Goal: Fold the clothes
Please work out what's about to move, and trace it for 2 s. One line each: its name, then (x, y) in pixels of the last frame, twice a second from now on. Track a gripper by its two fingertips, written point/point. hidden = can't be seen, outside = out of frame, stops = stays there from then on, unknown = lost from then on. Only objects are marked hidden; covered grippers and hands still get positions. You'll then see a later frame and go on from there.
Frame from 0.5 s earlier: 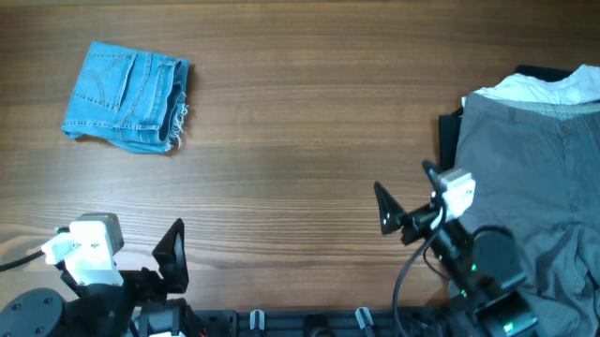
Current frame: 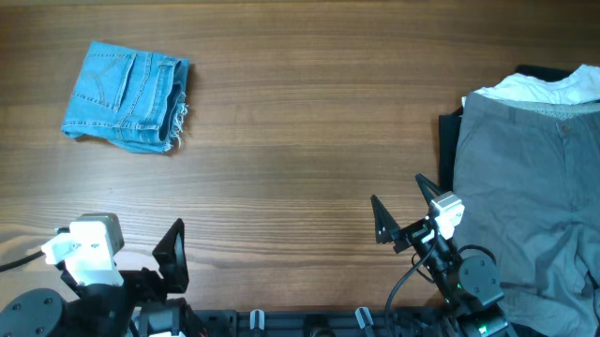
robot's left gripper: (114, 222)/(180, 221) (114, 222)/(180, 221) (135, 178)/(194, 186) (176, 175)/(223, 191) (176, 175)/(224, 191)

